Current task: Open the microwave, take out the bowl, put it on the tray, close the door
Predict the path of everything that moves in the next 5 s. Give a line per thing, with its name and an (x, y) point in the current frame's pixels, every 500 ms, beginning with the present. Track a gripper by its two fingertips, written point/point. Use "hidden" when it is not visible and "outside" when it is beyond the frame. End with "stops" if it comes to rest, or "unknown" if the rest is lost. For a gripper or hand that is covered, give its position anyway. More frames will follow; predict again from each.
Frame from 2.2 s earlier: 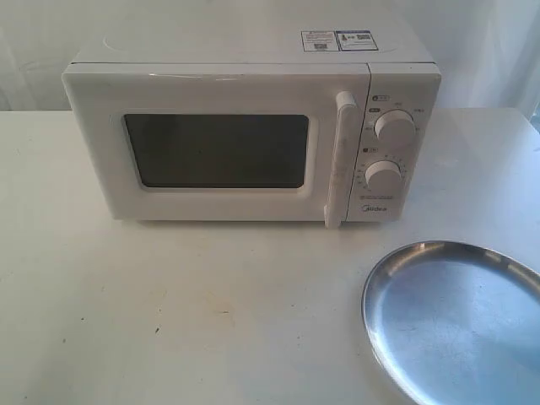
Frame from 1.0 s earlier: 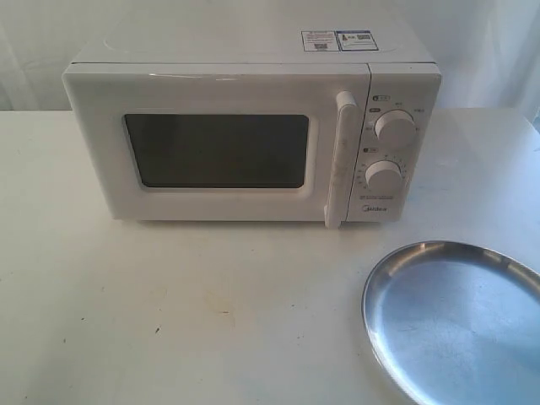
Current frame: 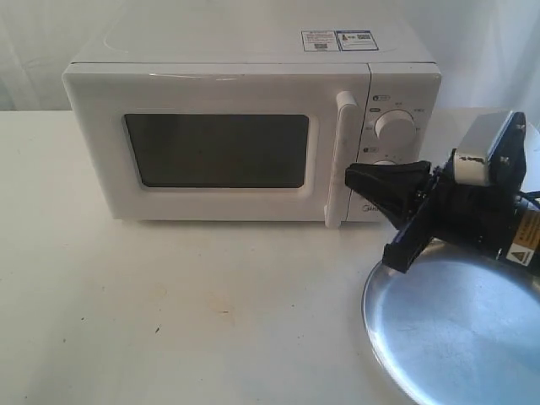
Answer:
white microwave door: (218, 142) (218, 142) (218, 142) (216, 142) (211, 142) (208, 142) (204, 162) (198, 190) (189, 197) (123, 219) (57, 240)
robot's right gripper: (350, 171)/(350, 171) (351, 157)/(374, 141) (329, 155)/(347, 142) (327, 167)/(332, 160) (308, 173)/(313, 166) (307, 175)/(312, 167) (308, 195)/(313, 184) (275, 270)/(275, 256) (291, 273)/(291, 270) (328, 224)/(328, 224) (287, 192)/(287, 192)

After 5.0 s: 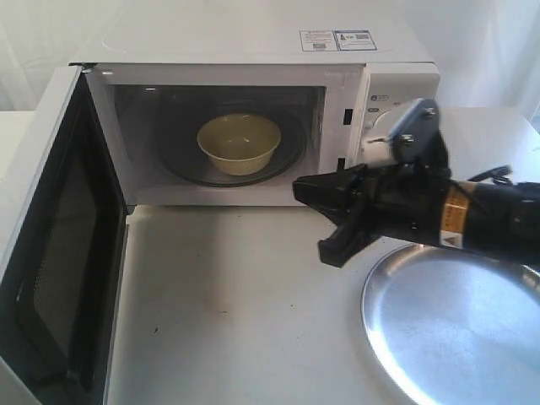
cream bowl: (239, 144) (239, 144) (239, 144) (239, 144) hidden hidden (498, 311) (505, 315) (501, 303) (494, 310) (498, 318)
robot's right gripper: (287, 192)/(287, 192) (233, 159)/(233, 159) (210, 187)/(232, 151) (209, 182)/(228, 150) (210, 176)/(212, 173) (215, 265)/(218, 261) (443, 334)/(448, 331) (474, 339)/(479, 338) (440, 322)/(445, 320) (426, 338)/(430, 336) (450, 344)/(454, 342)

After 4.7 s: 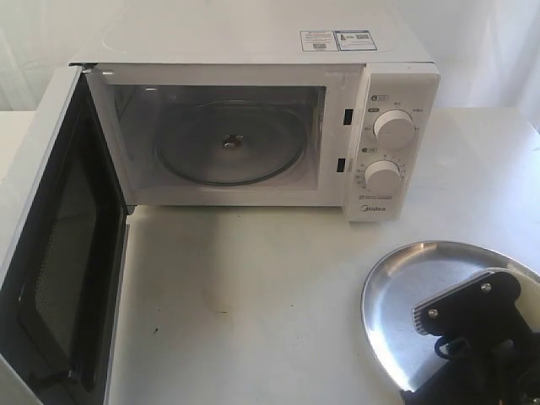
white microwave door: (57, 240) (57, 240) (57, 240) (57, 240) (57, 240) (77, 228) (177, 166) (217, 142) stops
robot's right gripper: (444, 338)/(449, 336) (443, 336)/(449, 333) (370, 289)/(405, 272) (123, 100)/(123, 100) outside outside (340, 58)/(340, 58) (239, 72)/(239, 72) (459, 97)/(459, 97) (534, 153)/(534, 153) outside

